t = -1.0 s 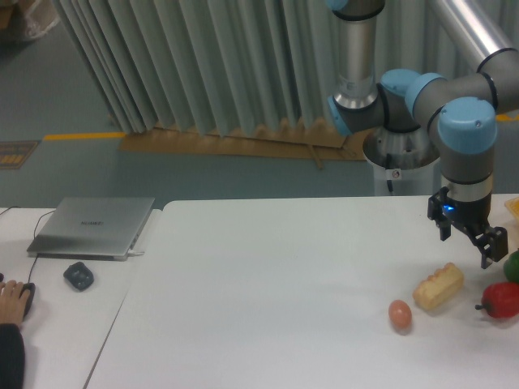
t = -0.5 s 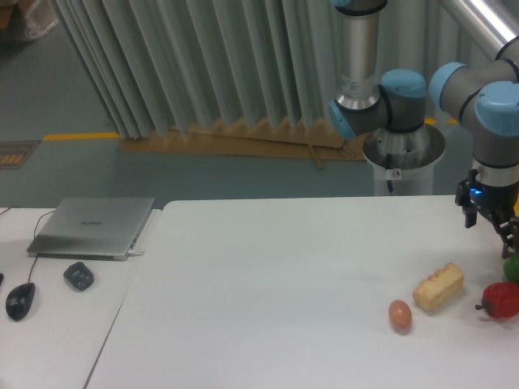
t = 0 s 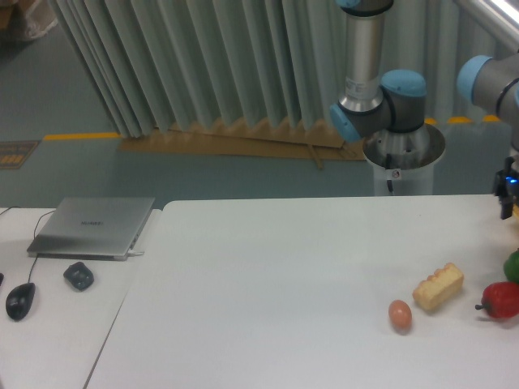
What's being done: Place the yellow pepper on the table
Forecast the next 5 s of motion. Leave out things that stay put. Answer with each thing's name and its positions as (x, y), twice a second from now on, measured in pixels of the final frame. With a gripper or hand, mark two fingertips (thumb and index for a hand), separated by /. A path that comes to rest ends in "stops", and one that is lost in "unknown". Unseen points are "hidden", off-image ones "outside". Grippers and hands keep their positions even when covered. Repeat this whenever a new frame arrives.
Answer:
yellow pepper: hidden hidden hidden hidden hidden hidden hidden hidden (516, 241) (494, 268) (477, 299)
human hand: outside outside outside outside outside outside outside (0, 300)/(0, 284) (1, 298)/(16, 281) (2, 297)/(20, 279) (2, 298)/(20, 281)
gripper: outside/(517, 214) outside outside outside outside outside outside outside outside (515, 266)/(492, 254) (503, 295)/(479, 286)

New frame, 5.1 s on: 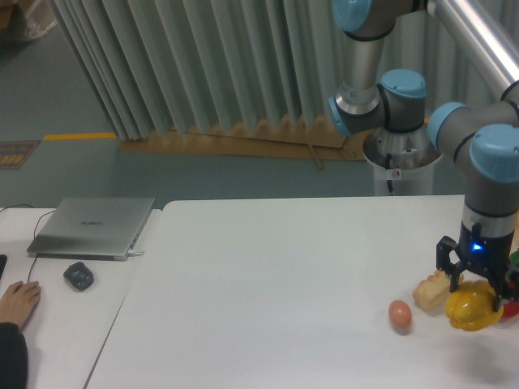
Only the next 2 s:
yellow pepper: (474, 306) (470, 312) (466, 317) (459, 320) (453, 322)
human hand: (2, 298)/(20, 282) (1, 299)/(9, 284) (0, 300)/(0, 285) stops
gripper: (502, 299)/(477, 290) (493, 312)/(470, 302) (505, 312)/(461, 293) (494, 301)/(448, 280) (459, 244)/(426, 217)

